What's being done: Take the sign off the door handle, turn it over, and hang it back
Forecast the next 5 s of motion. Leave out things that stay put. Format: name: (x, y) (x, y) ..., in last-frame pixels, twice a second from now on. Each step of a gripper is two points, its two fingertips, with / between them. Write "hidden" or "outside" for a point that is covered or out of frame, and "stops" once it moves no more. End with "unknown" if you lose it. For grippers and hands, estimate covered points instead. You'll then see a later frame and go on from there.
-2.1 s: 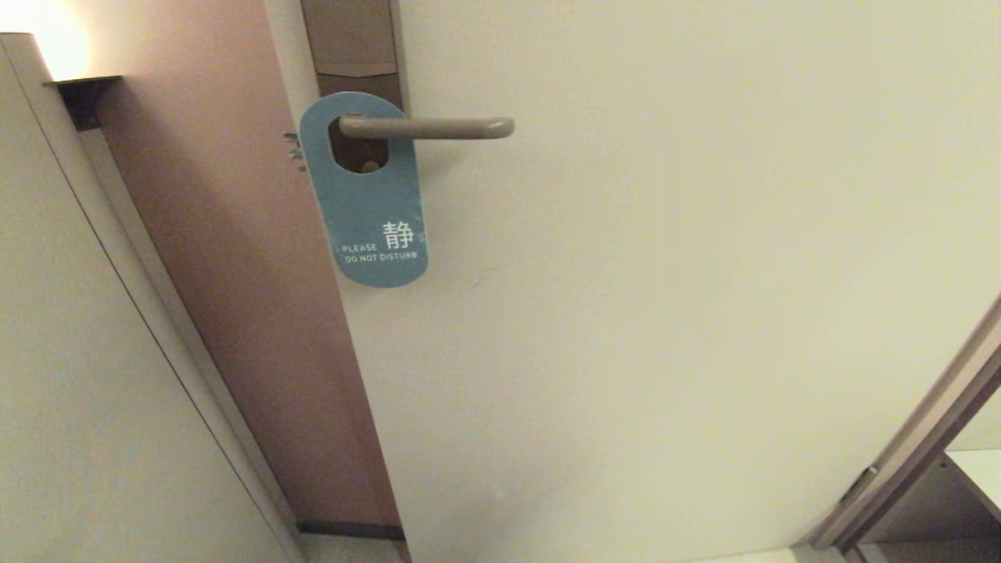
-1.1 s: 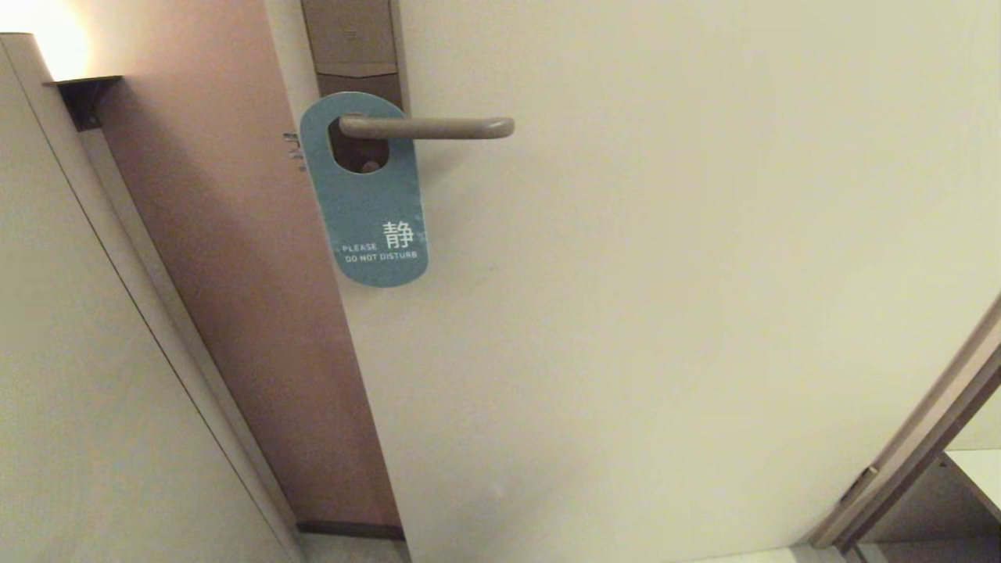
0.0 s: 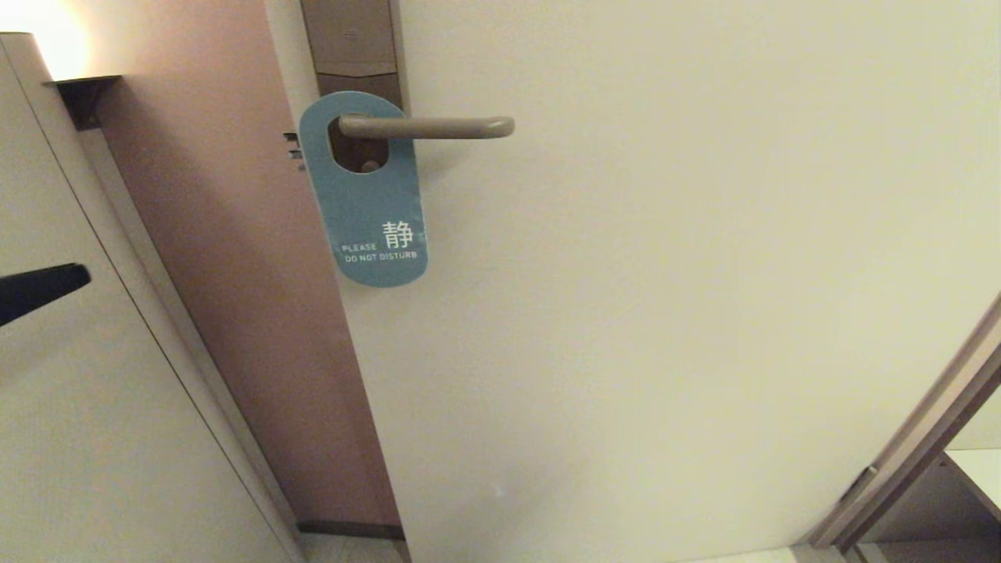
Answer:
robot's left gripper: (87, 275)/(88, 274) (217, 262)/(218, 262) (234, 281)/(233, 282) (256, 282)/(256, 283) (284, 308)/(285, 309) (295, 309)/(295, 310) (294, 289)/(295, 290) (287, 253)/(293, 283) (294, 222)/(302, 270) (315, 210)/(319, 254) (338, 211)/(339, 254)

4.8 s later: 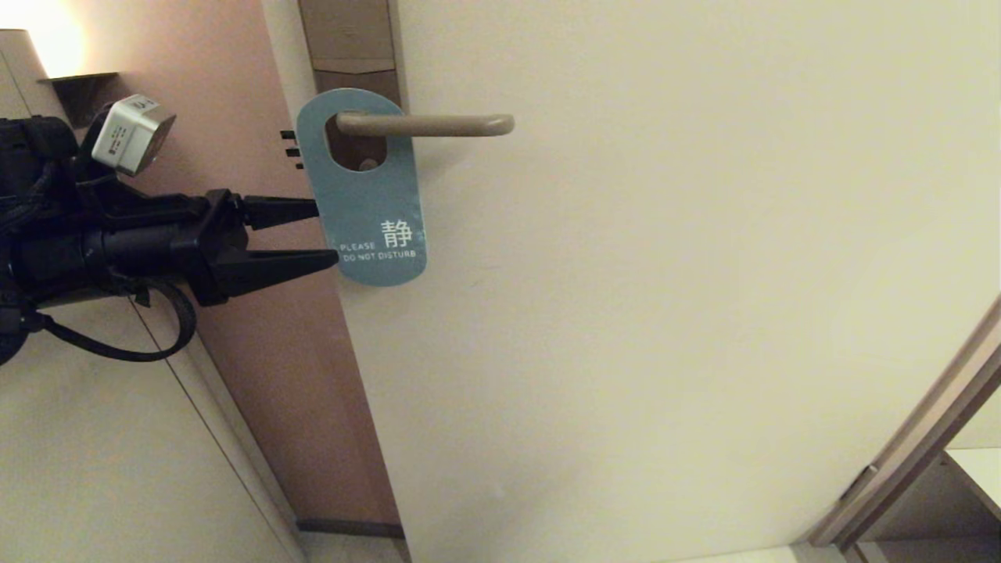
blue do-not-disturb sign: (366, 192) (366, 192) (366, 192) (366, 192) (366, 192) (366, 192) (371, 189) (368, 196) (360, 194) (350, 190) (341, 180)
robot's left gripper: (329, 209)/(333, 255) (344, 211)/(345, 256) (359, 216)/(359, 262) (379, 208)/(381, 252) (387, 210)/(388, 256) (397, 216)/(398, 262) (402, 213)/(404, 260) (399, 208)/(400, 258) (395, 222)/(396, 232) (388, 217)/(389, 219) (377, 206)/(378, 207)

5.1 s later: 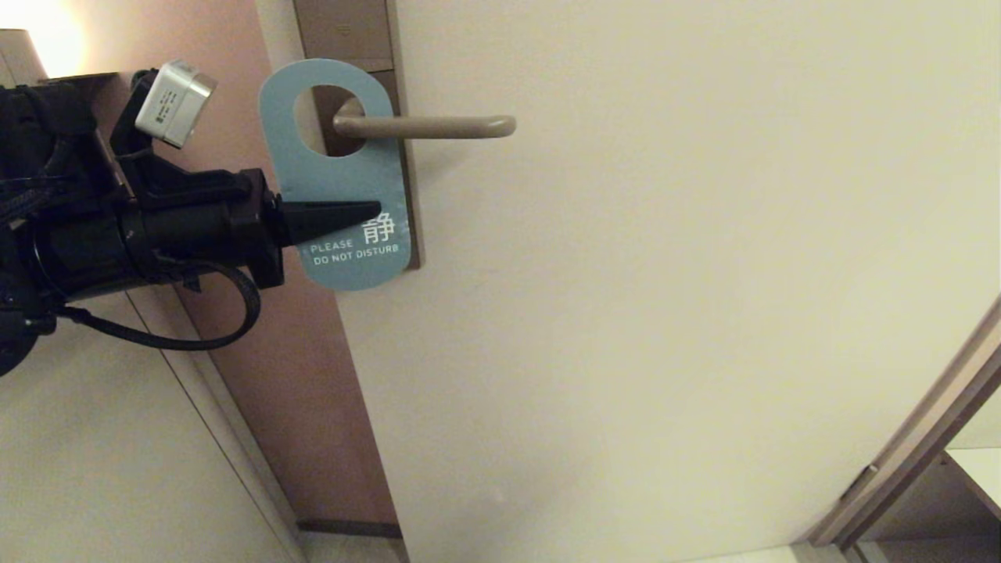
blue do-not-disturb sign: (339, 178) (351, 182) (353, 189) (376, 192) (393, 196) (406, 193) (415, 194) (436, 204) (463, 201) (496, 192) (544, 193)
robot's left gripper: (376, 206)/(377, 208) (383, 206)/(385, 207) (389, 214)/(391, 215) (413, 214)/(415, 215) (430, 216)/(432, 217) (435, 210)/(438, 211) (445, 215)/(447, 216) (469, 222)/(471, 223) (490, 226)/(493, 228) (519, 213)/(522, 215) (546, 225)/(549, 227)

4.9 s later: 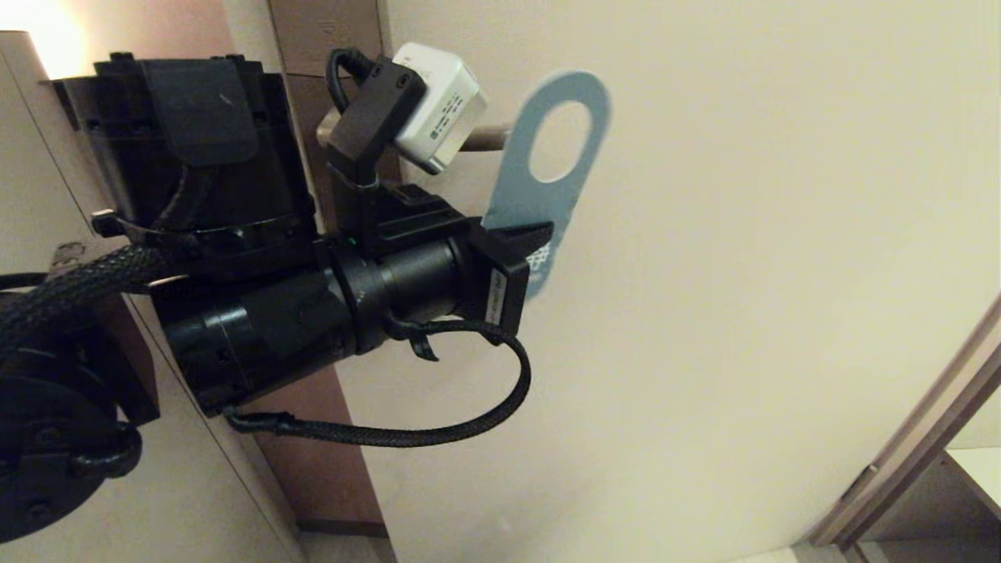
blue do-not-disturb sign: (538, 191) (559, 200) (559, 249) (510, 286) (486, 357) (485, 373) (498, 343) (508, 332) (556, 328) (598, 333) (618, 335)
robot's left gripper: (540, 223)/(543, 224) (562, 236)/(565, 237) (571, 286)/(575, 288) (536, 327)/(539, 330) (510, 380)/(512, 383) (508, 404)/(510, 408) (523, 355)/(525, 358) (532, 358)/(533, 360) (567, 352)/(569, 354) (618, 359)/(620, 362) (628, 362)/(630, 364)
robot's right gripper: outside outside outside outside outside outside outside outside (942, 466)/(942, 464) (847, 451)/(846, 449) (791, 505)/(771, 438)

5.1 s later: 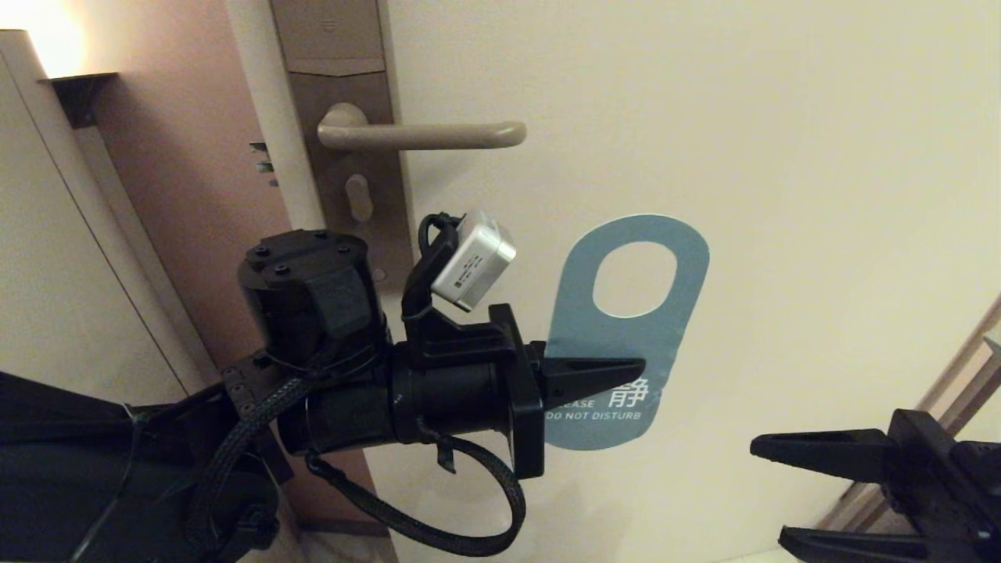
blue do-not-disturb sign: (623, 335) (642, 337) (658, 339) (656, 334) (655, 329) (654, 332) (653, 341) (657, 340) (665, 338) (668, 348) (674, 359)
robot's left gripper: (634, 360)/(636, 363) (651, 366)/(653, 368) (669, 374)/(671, 378) (664, 374)/(666, 377) (664, 367)/(667, 370) (667, 362)/(670, 365) (667, 373)/(670, 376) (666, 368)/(668, 372) (675, 360)/(678, 363) (662, 346)/(695, 386) (633, 342)/(698, 429)
robot's right gripper: (780, 524)/(752, 436) (713, 558)/(673, 417) outside/(606, 417) outside/(613, 464) outside/(617, 485) (602, 536)/(597, 412) (587, 489)/(588, 372) (590, 448)/(590, 395) (585, 436)/(585, 433) (590, 449)/(590, 445) (599, 447)/(599, 443)

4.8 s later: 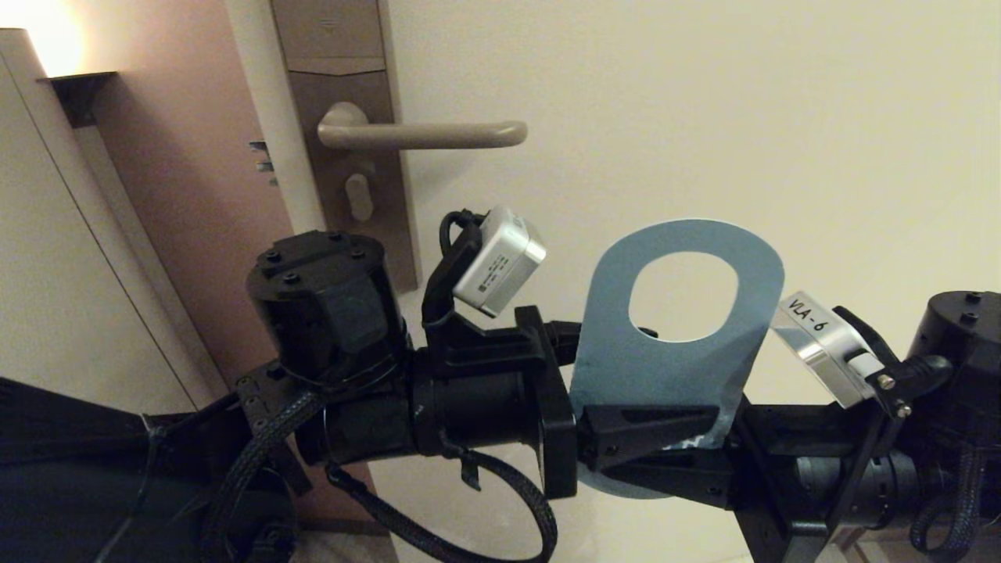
blue do-not-disturb sign: (669, 360) (682, 359) (694, 356) (706, 346) (726, 325) (764, 307) (782, 296) (791, 291) (795, 289) (793, 294) (793, 297)
robot's left gripper: (650, 338)/(707, 408) (591, 342)/(658, 446) (513, 349)/(567, 471) (463, 388)/(482, 462) (345, 403)/(346, 405) (228, 414)/(229, 415) (114, 479)/(116, 479) outside outside stops
robot's right gripper: (596, 452)/(595, 448) (608, 441)/(607, 437) (629, 428)/(629, 425) (636, 419)/(636, 416) (657, 391)/(657, 389) (695, 365)/(696, 363) (706, 354)/(707, 352) (714, 348)/(715, 346) stops

